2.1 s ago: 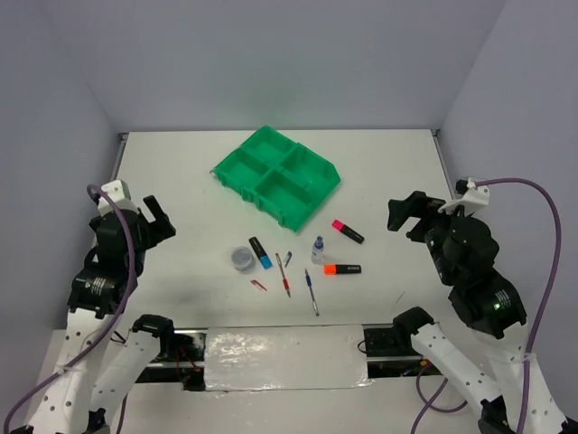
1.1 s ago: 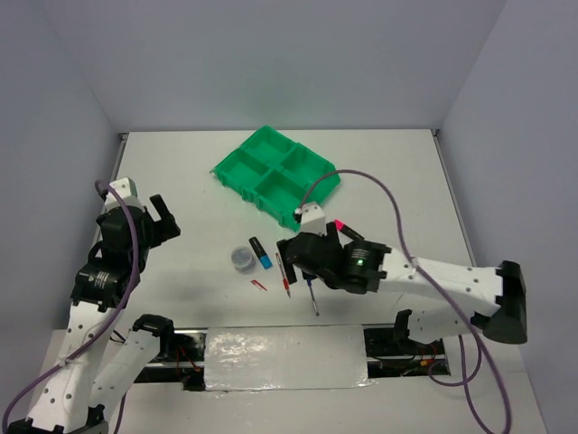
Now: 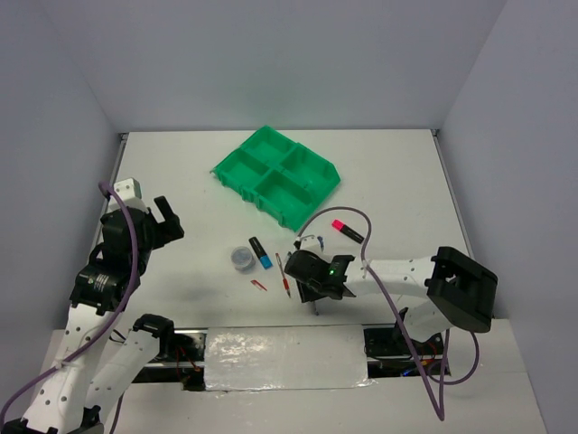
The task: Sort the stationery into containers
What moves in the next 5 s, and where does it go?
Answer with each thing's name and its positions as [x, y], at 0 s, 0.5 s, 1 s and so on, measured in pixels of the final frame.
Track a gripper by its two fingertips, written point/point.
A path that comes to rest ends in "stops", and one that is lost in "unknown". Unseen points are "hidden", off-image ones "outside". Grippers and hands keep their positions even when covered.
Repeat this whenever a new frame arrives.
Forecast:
blue pen: [312, 292] [318, 282] [335, 257] [354, 258] [356, 262] [353, 262] [345, 262] [319, 260] [282, 256] [277, 253] [279, 246]
blue pen cap: [288, 259] [288, 259] [288, 259] [288, 259] [288, 259] [288, 259] hidden hidden [265, 205] [269, 206] [271, 208]
robot's left gripper: [143, 227]/[176, 217] [144, 227]/[178, 217] [230, 223]/[260, 227] [278, 239]/[296, 246] [280, 251]/[293, 257] [286, 254]/[288, 255] [286, 252]/[288, 253] [276, 207]/[279, 207] [262, 203]/[264, 202] [266, 203]/[268, 203] [268, 206]/[270, 206]
robot's right gripper: [303, 295]/[313, 292] [312, 294]/[312, 294] [336, 256]/[336, 256] [359, 258]/[359, 258] [354, 260]/[354, 260] [353, 261]/[353, 261] [350, 263]/[350, 263] [301, 266]/[301, 266] [278, 256]/[278, 256] [276, 252]/[276, 252] [279, 245]/[279, 245]

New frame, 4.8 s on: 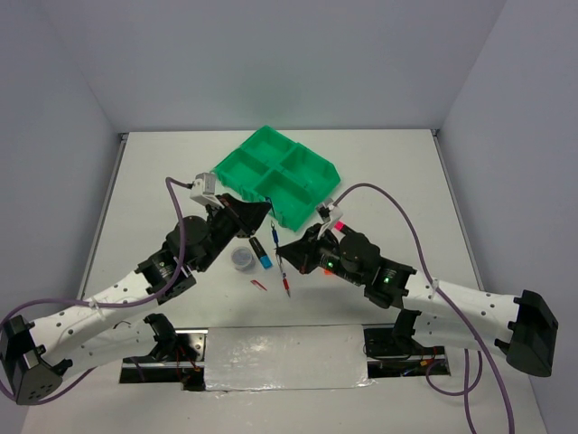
blue pen: [278, 249] [280, 244] [282, 238] [280, 232] [278, 227] [278, 227] [277, 227] [273, 224] [272, 222] [272, 219] [275, 223]
blue pen cap: [270, 206] [273, 209] [276, 212] [273, 207] [270, 202] [273, 201] [272, 201] [269, 199] [268, 196] [268, 191] [274, 195]
robot's left gripper: [266, 203]/[269, 203] [270, 207]/[272, 207] [273, 210]/[275, 209] [272, 206]/[274, 206] [268, 201]/[269, 200] [272, 200]/[273, 200] [271, 202]/[273, 202] [266, 199]/[268, 200] [268, 204]/[275, 206] [273, 206]/[275, 207] [276, 211]/[279, 213]
robot's right gripper: [278, 249]/[278, 249] [280, 244]/[280, 244] [281, 238]/[281, 238] [284, 230]/[284, 230] [277, 226]/[277, 226] [279, 225]/[279, 225] [277, 226]/[277, 226] [272, 226]/[272, 226] [273, 218]/[273, 218] [272, 219]/[272, 219] [265, 233]/[267, 220]

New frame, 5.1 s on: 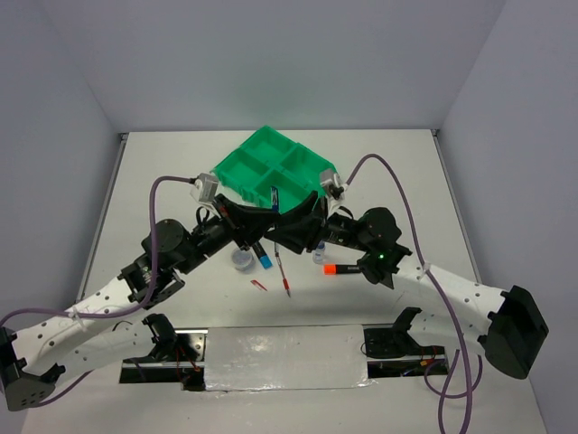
blue pen: [275, 224] [277, 226] [277, 231] [276, 238] [276, 239] [276, 239] [277, 238] [277, 231] [274, 219] [271, 208] [277, 205]
blue pen cap: [275, 196] [275, 202] hidden hidden [271, 215] [271, 215] hidden hidden hidden hidden hidden
robot's left gripper: [276, 212]/[279, 213] [270, 212]/[288, 229] [269, 185]/[290, 208] [283, 197]/[295, 213] [282, 202]/[294, 218] [277, 202]/[286, 215] [282, 209]/[284, 212] [284, 203]/[286, 206] [278, 189]/[280, 192] [275, 182]/[277, 184] [279, 180]/[281, 182]
robot's right gripper: [264, 233]/[266, 222] [266, 230]/[266, 228] [266, 238]/[266, 236] [266, 243]/[266, 242] [266, 242]/[266, 241] [266, 242]/[266, 241] [267, 241]/[267, 240] [268, 237]/[268, 235] [265, 222]/[264, 221] [261, 212]/[261, 211] [266, 208]/[265, 207]

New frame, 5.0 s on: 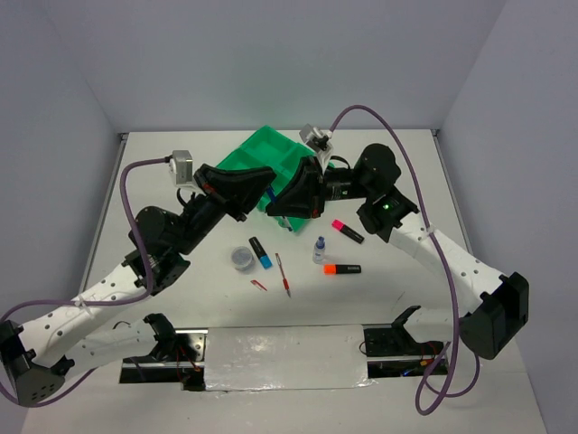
blue pen: [277, 205] [270, 206] [260, 152] [285, 175] [284, 194] [284, 201] stops
blue pen cap: hidden [262, 183] [251, 130] [275, 157] [273, 182] [273, 190] stops
robot's left gripper: [279, 180]/[281, 182] [246, 192]/[275, 194] [166, 183]/[198, 178] [188, 239]/[220, 244] [195, 239]/[226, 247] [195, 239]/[226, 246] [192, 241]/[225, 244] [185, 240]/[219, 241] [190, 242]/[223, 244] [192, 241]/[225, 245] [210, 242]/[240, 250]
robot's right gripper: [266, 208]/[266, 207] [259, 212]/[259, 211] [254, 154]/[255, 153] [281, 178]/[282, 178] [278, 191]/[286, 187] [276, 182]/[295, 173] [277, 236]/[298, 226] [284, 275]/[296, 268] [282, 284]/[292, 279] [287, 280]/[289, 279] [292, 272]/[292, 272]

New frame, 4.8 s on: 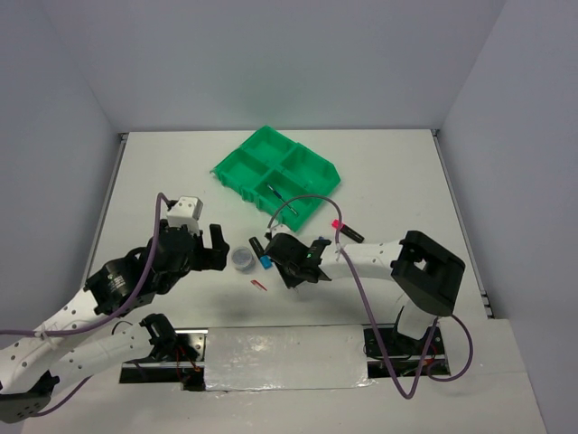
robot's left gripper: [195, 241]/[228, 245] [234, 235]/[260, 249] [262, 231]/[285, 238] [277, 237]/[282, 239] [272, 232]/[274, 233] [257, 222]/[259, 223] [259, 213]/[261, 215] [261, 213]/[263, 215] [258, 208]/[263, 215] [244, 186]/[272, 207] [283, 238]/[293, 269]
robot's right gripper: [289, 279]/[289, 279] [294, 265]/[294, 265] [291, 264]/[291, 264] [286, 257]/[286, 257] [279, 258]/[296, 230] [298, 222]/[314, 230] [294, 203]/[291, 221] [277, 205]/[274, 213] [274, 203]/[273, 204] [280, 170]/[280, 171] [288, 208]/[288, 206]

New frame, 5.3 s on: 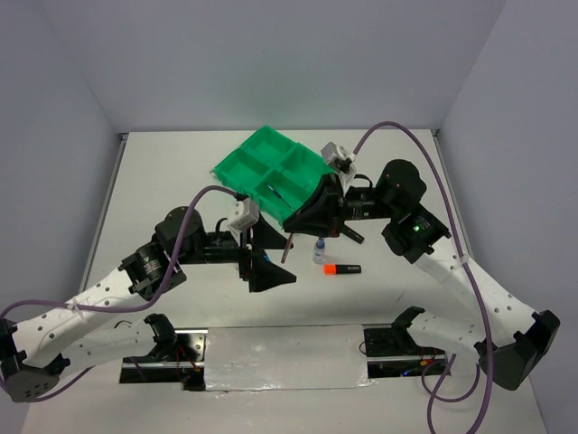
red pen: [291, 237] [290, 245] [278, 240] [226, 232] [179, 233] [171, 234] [169, 234] [173, 232] [211, 237] [283, 273] [294, 273]
red pen cap: hidden [258, 285] [258, 285] [258, 285] [258, 285] [258, 285] [258, 285] hidden [277, 232] [316, 205] [321, 215]
robot's left gripper: [292, 246]/[296, 278] [294, 253]/[296, 268] [292, 249]/[293, 252] [225, 230]/[228, 231] [176, 238]/[180, 238] [169, 238]/[172, 238] [173, 237]/[176, 237] [177, 237]/[180, 237] [211, 241]/[214, 242] [290, 284]/[291, 286] [299, 276]/[300, 279]
robot's right gripper: [284, 226]/[284, 224] [282, 237]/[282, 235] [284, 253]/[278, 222] [300, 221]/[312, 191] [266, 275]/[279, 253] [248, 287]/[257, 273] [253, 289]/[259, 279] [254, 287]/[254, 287] [272, 238]/[272, 238] [320, 200]/[320, 200] [317, 217]/[317, 217]

